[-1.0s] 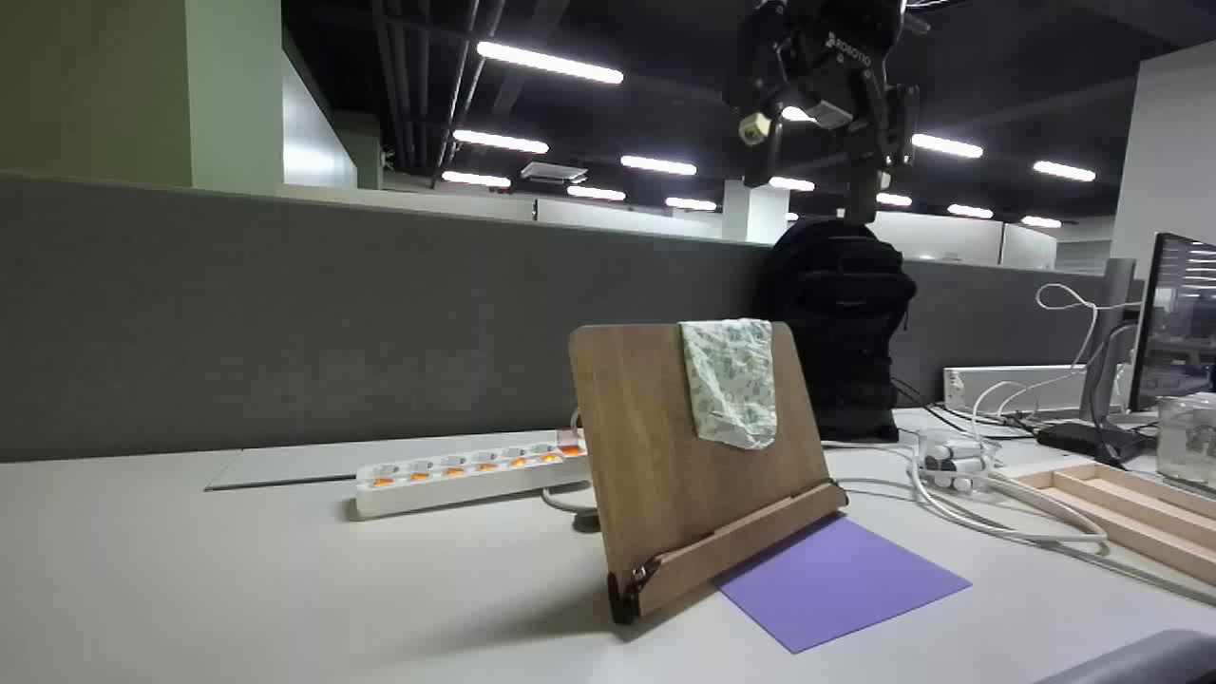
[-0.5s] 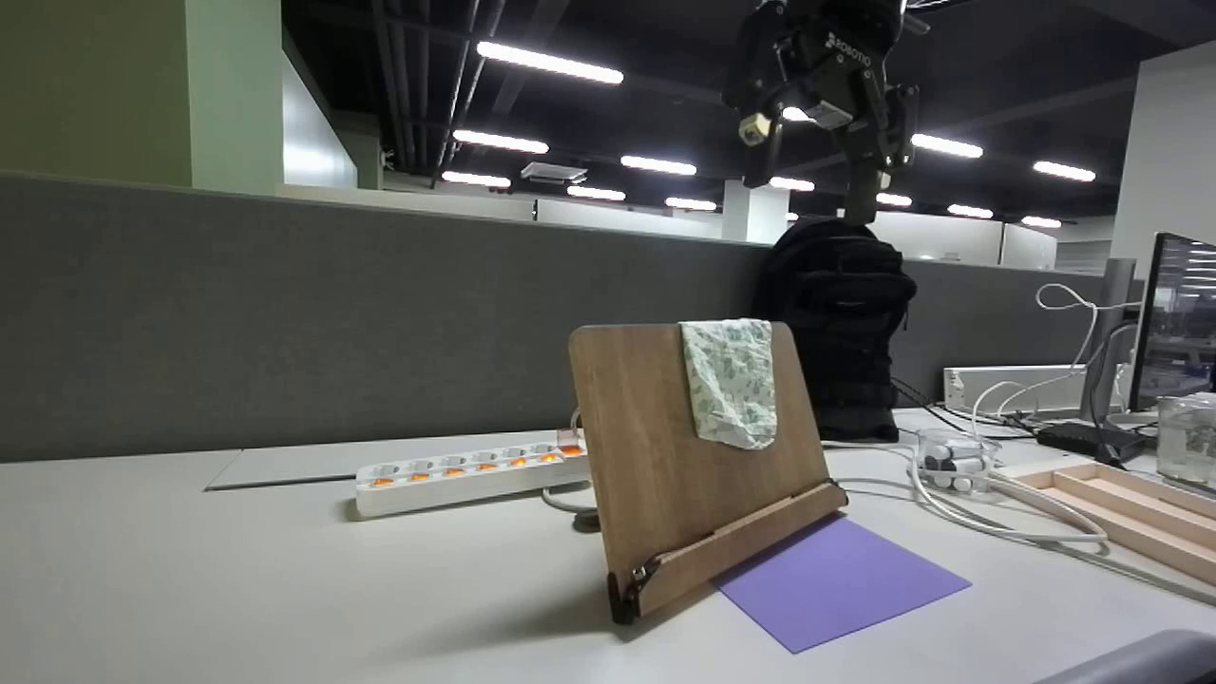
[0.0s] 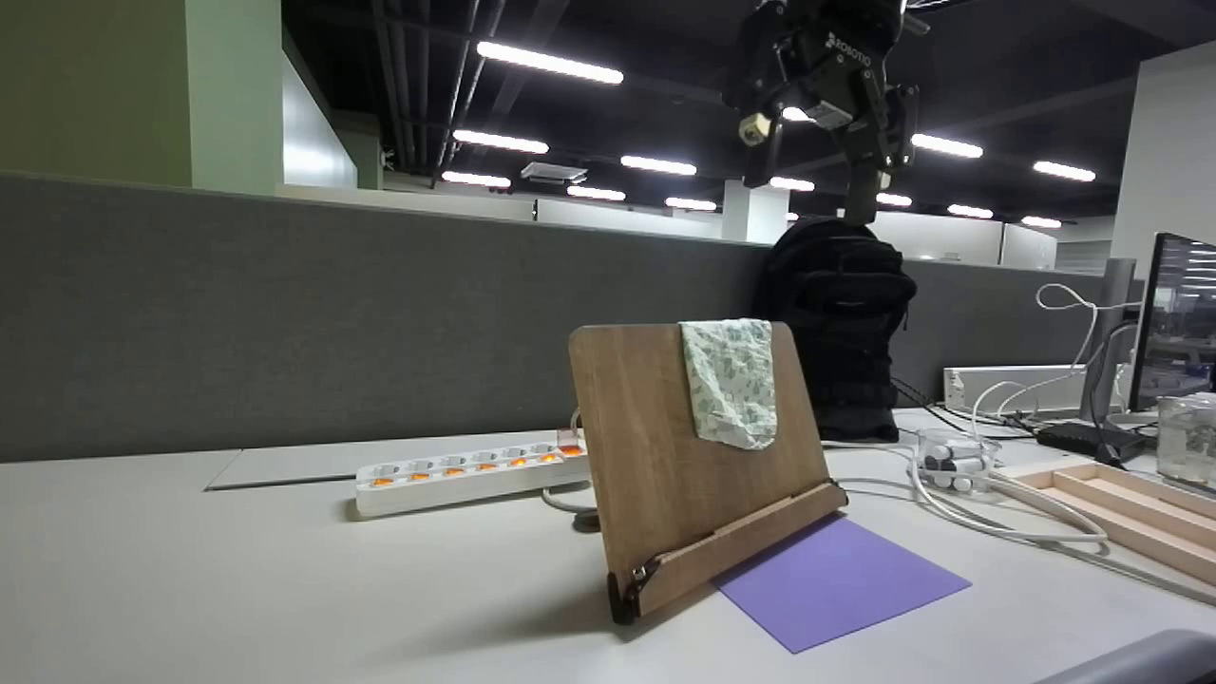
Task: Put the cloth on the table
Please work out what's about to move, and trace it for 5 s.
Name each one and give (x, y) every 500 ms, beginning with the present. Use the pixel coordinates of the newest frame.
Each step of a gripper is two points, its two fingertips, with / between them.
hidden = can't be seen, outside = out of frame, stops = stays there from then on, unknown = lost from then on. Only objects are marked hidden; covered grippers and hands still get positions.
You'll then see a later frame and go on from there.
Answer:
green floral cloth: (730, 380) (730, 380) (730, 380) (730, 380) (730, 380) (730, 380) (730, 380) (729, 380) (735, 368) (764, 324) (847, 328)
black two-finger gripper: (756, 184)/(859, 220) (744, 216)/(838, 248) (728, 298)/(804, 319) (712, 298)/(778, 310) (713, 324)/(771, 324) (718, 355)/(768, 344) (714, 387)/(747, 377) (714, 395)/(727, 390) (731, 373)/(739, 371) (792, 298)/(801, 296) (906, 279)/(917, 279)

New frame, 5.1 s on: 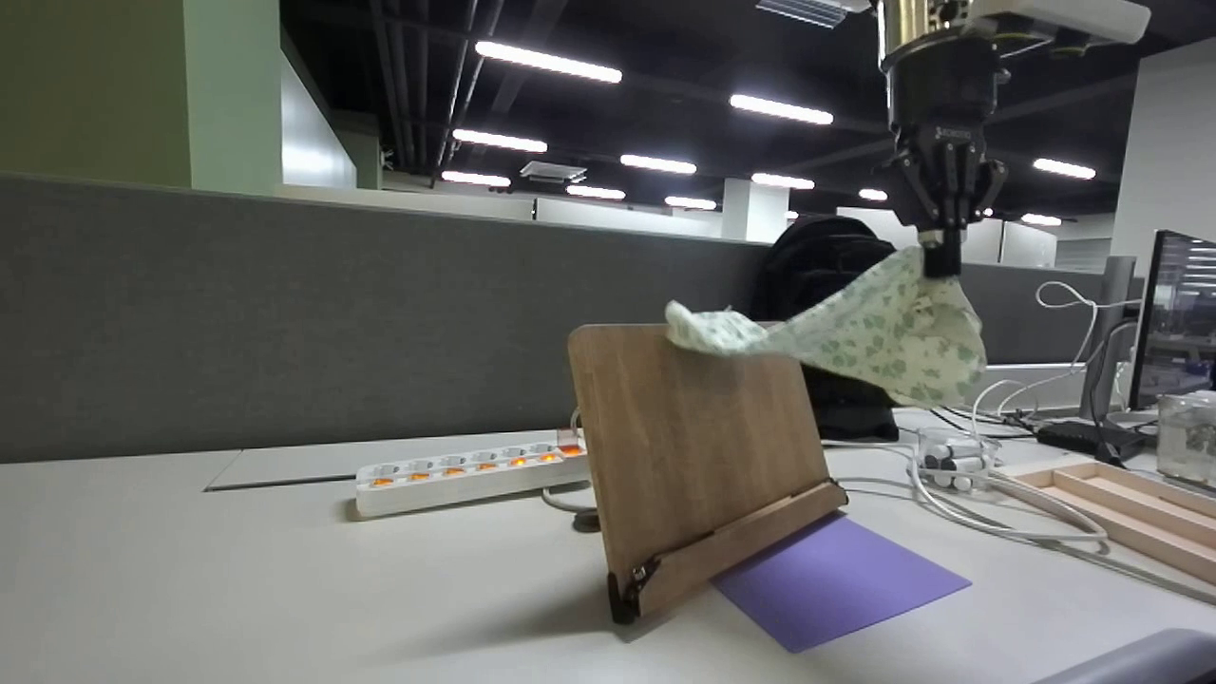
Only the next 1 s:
green floral cloth: (870, 331) (993, 513) (895, 521)
black two-finger gripper: (937, 276)/(948, 276) (952, 340)/(963, 340) (904, 371)/(925, 371)

